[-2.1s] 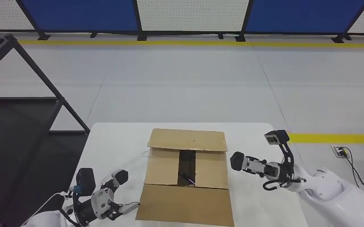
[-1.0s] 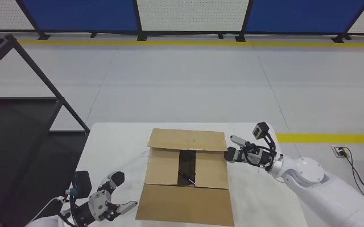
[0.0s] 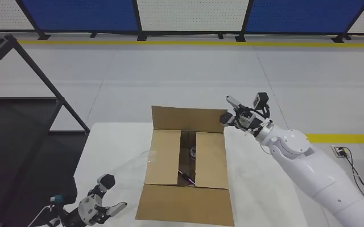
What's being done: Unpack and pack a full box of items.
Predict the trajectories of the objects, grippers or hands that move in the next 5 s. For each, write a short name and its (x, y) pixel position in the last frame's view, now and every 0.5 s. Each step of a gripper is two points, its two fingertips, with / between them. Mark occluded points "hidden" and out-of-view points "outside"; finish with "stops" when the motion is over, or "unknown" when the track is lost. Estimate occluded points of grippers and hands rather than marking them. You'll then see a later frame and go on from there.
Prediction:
robot's left gripper: (110, 175)/(126, 207) (107, 176)/(122, 207) (107, 176)/(122, 207) (107, 176)/(122, 207) (107, 176)/(122, 207) (107, 176)/(122, 207) (107, 176)/(122, 207) (94, 174)/(111, 202) (85, 174)/(102, 198) stops
robot's right gripper: (228, 95)/(221, 117) (226, 96)/(220, 118) (218, 90)/(217, 115) (210, 95)/(212, 121) (207, 100)/(212, 125) (205, 91)/(206, 115) (188, 112)/(193, 132) (179, 125)/(190, 142) (172, 138)/(186, 152) (164, 138)/(177, 150) (151, 131)/(166, 142)

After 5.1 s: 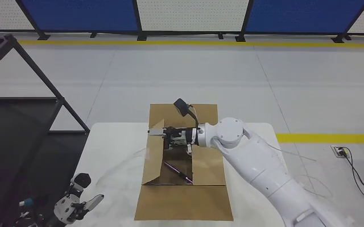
robot's left gripper: (85, 174)/(102, 198) (85, 174)/(102, 198) (86, 172)/(105, 196) (73, 171)/(93, 187) (64, 171)/(81, 180) (60, 170)/(77, 176) (57, 171)/(71, 174) stops
robot's right gripper: (149, 130)/(163, 142) (142, 122)/(153, 140) (139, 124)/(150, 141) (123, 126)/(140, 143) (111, 138)/(134, 149) (109, 142)/(133, 152) (109, 147)/(135, 156) (109, 148)/(136, 157) (107, 146)/(134, 155) (106, 135)/(126, 145) (101, 143)/(122, 152)

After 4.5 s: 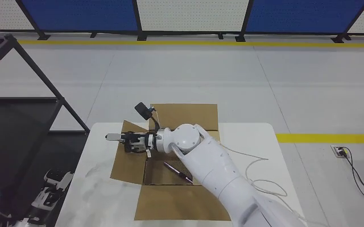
robot's left gripper: (57, 171)/(71, 174) (57, 171)/(71, 174) (57, 171)/(71, 174) (57, 171)/(71, 174) (57, 171)/(71, 174) (57, 171)/(71, 174) (57, 171)/(71, 174) (57, 171)/(71, 174) (58, 170)/(72, 174) (66, 156)/(78, 176) (108, 147)/(124, 183)
robot's right gripper: (106, 135)/(126, 145) (101, 143)/(122, 152) (96, 146)/(124, 153) (97, 149)/(127, 155) (99, 144)/(128, 151) (104, 145)/(132, 153) (104, 143)/(132, 152) (108, 126)/(130, 137) (121, 118)/(138, 130) (142, 120)/(149, 128) (200, 130)/(195, 132)

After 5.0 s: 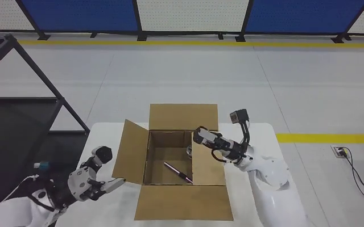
robot's left gripper: (108, 147)/(124, 183) (136, 155)/(154, 191) (153, 157)/(161, 175) (175, 160)/(196, 161) (181, 165)/(200, 162) (192, 164)/(211, 158) (194, 156)/(213, 153) (203, 149)/(225, 149) (222, 140)/(247, 139) (229, 137)/(255, 136) (218, 123)/(239, 123)
robot's right gripper: (200, 130)/(195, 132) (229, 131)/(224, 135) (231, 134)/(225, 137) (289, 147)/(267, 144) (288, 150)/(268, 147) (285, 153)/(267, 151) (258, 167)/(251, 159) (233, 190)/(232, 173) (248, 190)/(238, 172) (239, 178)/(238, 167) (249, 163)/(251, 162)

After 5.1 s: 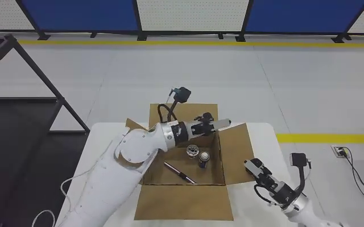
robot's left gripper: (211, 120)/(230, 122) (180, 124)/(195, 136) (172, 116)/(183, 123) (104, 105)/(92, 98) (65, 124)/(41, 110) (73, 149)/(56, 130) (86, 154)/(70, 134) (85, 155)/(70, 134) (83, 153)/(66, 133) stops
robot's right gripper: (246, 162)/(250, 162) (237, 159)/(244, 161) (234, 160)/(242, 162) (238, 151)/(246, 160) (228, 157)/(238, 166) (227, 152)/(237, 163) (221, 152)/(232, 162) (200, 154)/(218, 154) (179, 156)/(204, 153) (176, 160)/(208, 155) (180, 160)/(212, 153)

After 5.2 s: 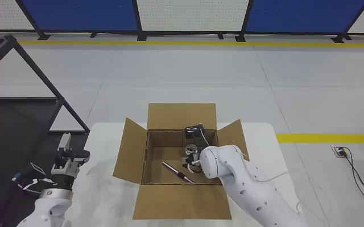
purple spray can: (202, 159) (202, 159) (202, 159) (201, 158) (200, 156) (204, 153) (218, 149) (264, 153) (278, 162) (272, 164) (268, 164)
robot's right gripper: (180, 160)/(211, 152) (181, 159)/(212, 153) (184, 158)/(212, 154) (194, 156)/(204, 155) (191, 153)/(202, 150) (205, 151)/(219, 148) (206, 149)/(219, 146) (267, 144)/(280, 147) (279, 156)/(291, 162) (269, 156)/(281, 163) (269, 157)/(279, 164)

